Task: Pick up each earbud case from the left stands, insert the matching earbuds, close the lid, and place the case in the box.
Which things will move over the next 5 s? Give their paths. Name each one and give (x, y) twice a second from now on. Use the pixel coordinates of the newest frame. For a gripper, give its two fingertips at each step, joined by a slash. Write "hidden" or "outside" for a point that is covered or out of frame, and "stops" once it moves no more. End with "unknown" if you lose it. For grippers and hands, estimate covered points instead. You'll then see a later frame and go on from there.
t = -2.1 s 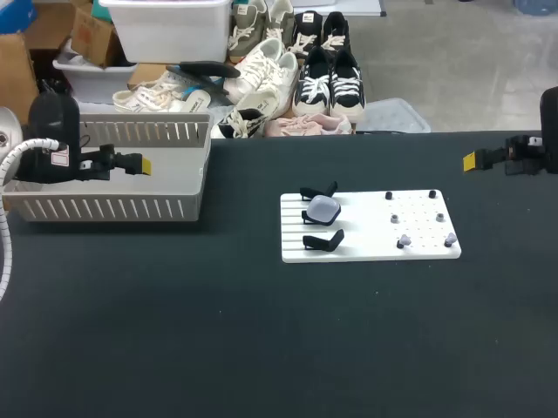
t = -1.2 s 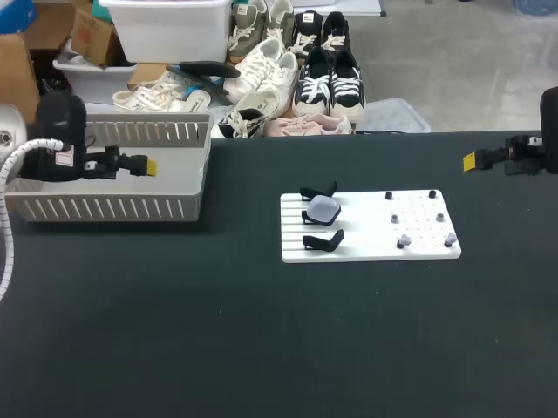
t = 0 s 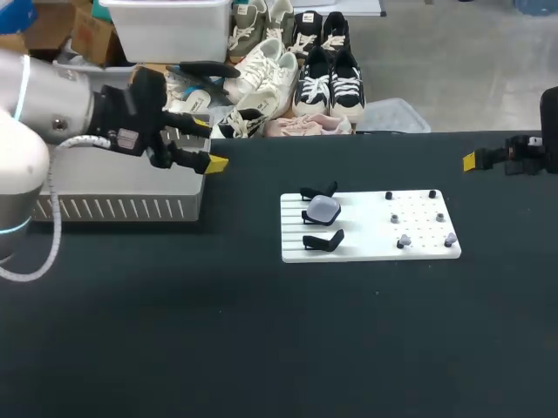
robot's left gripper: (209, 133)/(223, 164) (256, 147)/(263, 182) (279, 164)/(282, 200) (290, 179)/(292, 212) (300, 192)/(302, 224) (304, 199)/(306, 221) (311, 202)/(312, 220) (314, 201)/(315, 217) (317, 203)/(318, 216) (317, 205)/(319, 218) (319, 208)/(320, 217)

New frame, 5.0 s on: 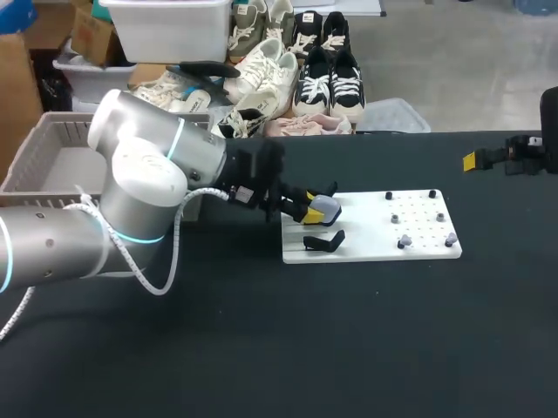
lavender earbud case: (324, 209) (320, 188) (325, 173) (330, 181) (330, 181) (330, 185) (337, 196) (340, 204) (338, 211) (338, 215) (339, 217)
robot's left gripper: (319, 208)/(320, 217) (316, 190)/(316, 199) (322, 172)/(321, 183) (328, 179)/(327, 191) (327, 179)/(327, 191) (325, 178)/(325, 190) (344, 194)/(344, 206) (340, 198)/(339, 210) (333, 210)/(333, 223) (337, 214)/(336, 227) (338, 216)/(338, 229)
robot's right gripper: (467, 165)/(506, 168) (467, 165)/(506, 168) (467, 165)/(506, 168) (467, 165)/(506, 168) (467, 165)/(506, 168) (464, 157)/(502, 161) (444, 184)/(480, 177) (415, 208)/(450, 193) (387, 216)/(423, 198) (371, 226)/(407, 207) (363, 231)/(400, 212)

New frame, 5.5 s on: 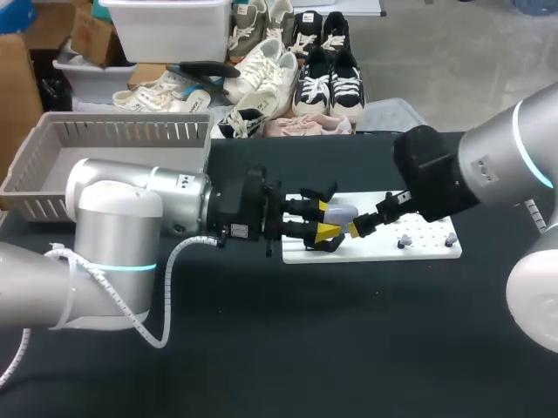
robot's right gripper: (353, 230)/(391, 212) (350, 227)/(388, 209) (348, 226)/(388, 208) (346, 224)/(386, 206) (345, 215)/(386, 198) (353, 197)/(393, 177) (415, 206)/(460, 185) (437, 233)/(485, 208) (435, 245)/(479, 222) (442, 243)/(468, 230) (446, 245)/(465, 236)

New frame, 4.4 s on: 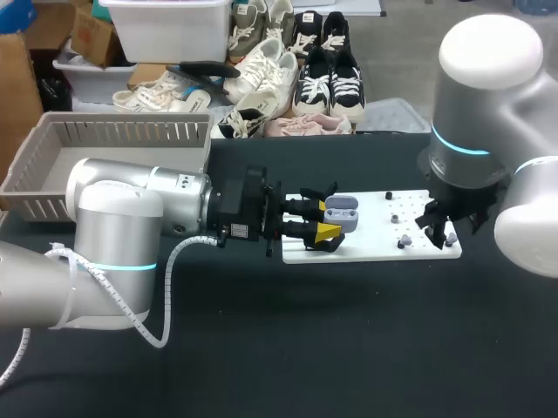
lavender earbud: (451, 239) (451, 239) (451, 239) (452, 239) (453, 239) (455, 239) (457, 234) (460, 234) (460, 233) (461, 228) (460, 226)
robot's right gripper: (441, 243)/(470, 228) (445, 245)/(465, 235) (446, 245)/(464, 236) (448, 244)/(461, 238) (452, 244)/(459, 240) (452, 243)/(460, 240) (453, 237)/(461, 234) (455, 239)/(464, 236) (455, 235)/(463, 232) (451, 222)/(461, 221) (457, 228)/(466, 229)

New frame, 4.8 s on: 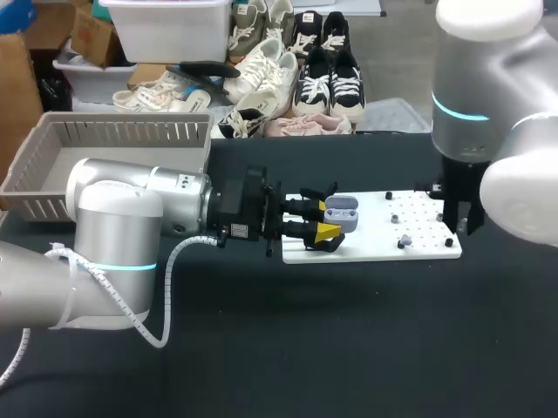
lavender earbud: (461, 226) (459, 225) (454, 220) (449, 216) (440, 203) (414, 191) (382, 191) (368, 191) (361, 193) (351, 198) (349, 202)
robot's right gripper: (458, 229)/(468, 229) (456, 227)/(465, 228) (449, 232)/(458, 235) (447, 228)/(455, 231) (442, 206)/(450, 209) (417, 191)/(426, 194) (379, 193)/(388, 195) (369, 194)/(378, 196) (362, 195)/(371, 198) (348, 202)/(357, 205) (345, 205)/(353, 208)

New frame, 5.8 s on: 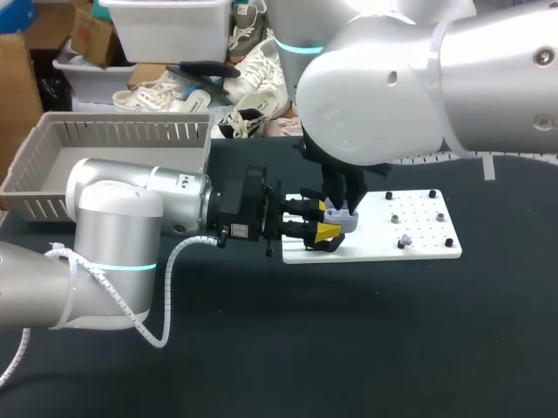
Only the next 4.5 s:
robot's right gripper: (345, 208)/(353, 211) (343, 206)/(352, 209) (343, 205)/(352, 208) (344, 208)/(352, 211) (343, 210)/(352, 213) (345, 212)/(353, 215) (343, 214)/(354, 218) (344, 199)/(362, 207) (375, 198)/(400, 206) (404, 221)/(433, 230)

